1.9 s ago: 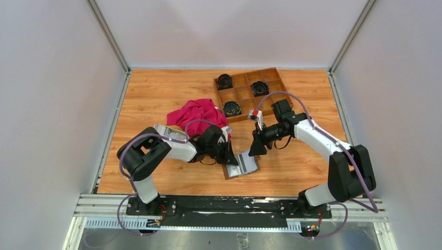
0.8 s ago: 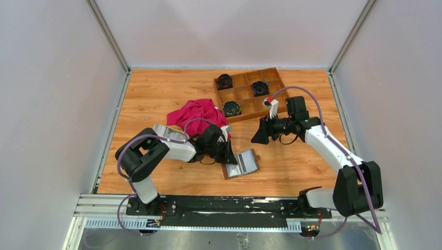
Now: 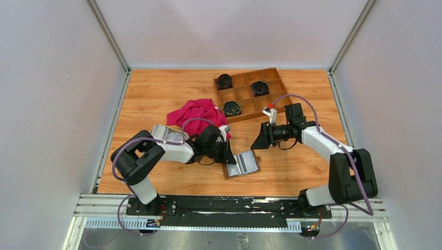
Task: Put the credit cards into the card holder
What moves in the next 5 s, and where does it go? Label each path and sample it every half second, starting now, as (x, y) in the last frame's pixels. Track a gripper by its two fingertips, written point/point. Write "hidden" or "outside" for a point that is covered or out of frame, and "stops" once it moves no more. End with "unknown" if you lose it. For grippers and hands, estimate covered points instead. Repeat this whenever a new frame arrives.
robot's right gripper: (251, 147)/(255, 145) (250, 154)/(253, 154) (250, 153)/(253, 153) (248, 156)/(251, 156) (249, 158)/(251, 158) (248, 159)/(251, 159) (248, 159)/(251, 160) (246, 158)/(249, 159) (246, 157)/(248, 158) (240, 159)/(241, 160) (237, 161)/(237, 162)

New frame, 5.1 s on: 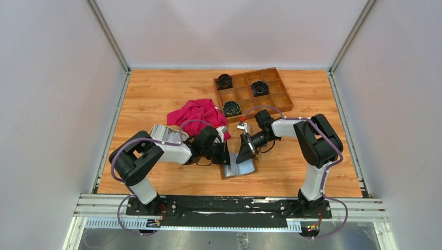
robot's left gripper: (234, 163)/(234, 163) (231, 162)/(232, 162) (221, 159)/(222, 159) (223, 158)/(224, 158) (218, 151)/(219, 151) (176, 128)/(187, 132) (173, 137)/(180, 140) (172, 140)/(180, 142) (176, 141)/(177, 141) stops
robot's right gripper: (236, 162)/(237, 162) (236, 163)/(237, 163) (234, 165)/(235, 165) (233, 162)/(233, 161) (235, 155)/(235, 155) (241, 140)/(240, 131) (244, 148)/(242, 140) stops

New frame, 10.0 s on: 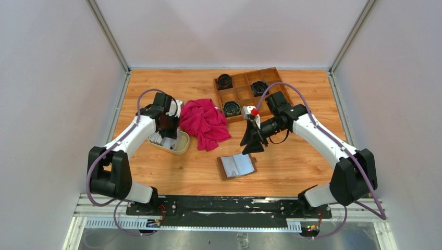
robot's left gripper: (176, 137)/(176, 137) (175, 137)/(175, 137) (177, 138)/(177, 138) (176, 137)/(177, 137) (159, 129)/(170, 129) (155, 130)/(167, 133) (153, 128)/(166, 133) (152, 127)/(165, 132) (158, 129)/(162, 130) (162, 129)/(162, 129) (164, 129)/(164, 129)
robot's right gripper: (242, 153)/(240, 146) (242, 153)/(240, 146) (240, 157)/(237, 150) (239, 158)/(237, 151) stops

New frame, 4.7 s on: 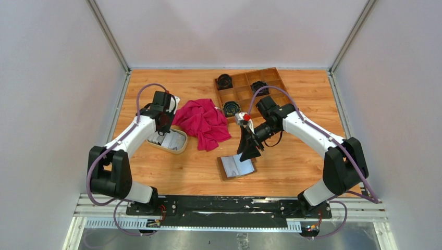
silver credit card: (169, 139) (169, 139) (170, 138) (172, 135) (174, 131) (175, 129) (176, 130) (180, 130) (203, 134) (239, 137) (250, 148)
robot's left gripper: (163, 129)/(163, 129) (164, 128)/(164, 128) (167, 126)/(167, 126) (174, 125)/(174, 125) (176, 125)/(176, 125) (176, 125)/(176, 125) (177, 125)/(177, 125) (173, 124)/(177, 126) (164, 118)/(183, 124) (199, 135)/(210, 141) (223, 145)/(234, 157)
robot's right gripper: (240, 160)/(237, 154) (240, 160)/(237, 154) (235, 153)/(232, 146) (223, 141)/(218, 130) (198, 129)/(194, 120) (183, 124)/(180, 115) (177, 124)/(175, 121) (177, 124)/(177, 124) (200, 122)/(200, 122) (245, 132)/(245, 132) (254, 140)/(254, 140)

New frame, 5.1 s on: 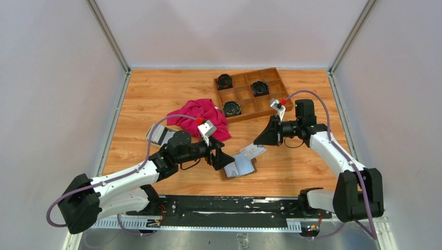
silver credit card: (253, 151) (250, 155) (249, 159) (249, 159) (245, 152) (242, 148) (242, 148) (243, 153) (243, 155) stops
robot's left gripper: (224, 146)/(235, 159) (229, 145)/(237, 159) (240, 154)/(242, 164) (245, 161)/(245, 161) (238, 157)/(238, 157) (240, 151)/(240, 151) (238, 152)/(240, 153) (211, 146)/(220, 154) (216, 154)/(223, 158) (228, 163)/(233, 165) (228, 168)/(230, 168)
robot's right gripper: (254, 142)/(254, 142) (250, 148)/(250, 148) (247, 151)/(247, 151) (248, 155)/(246, 148) (249, 151)/(248, 143) (247, 146)/(245, 143) (245, 143)/(245, 143) (247, 149)/(247, 149) stops

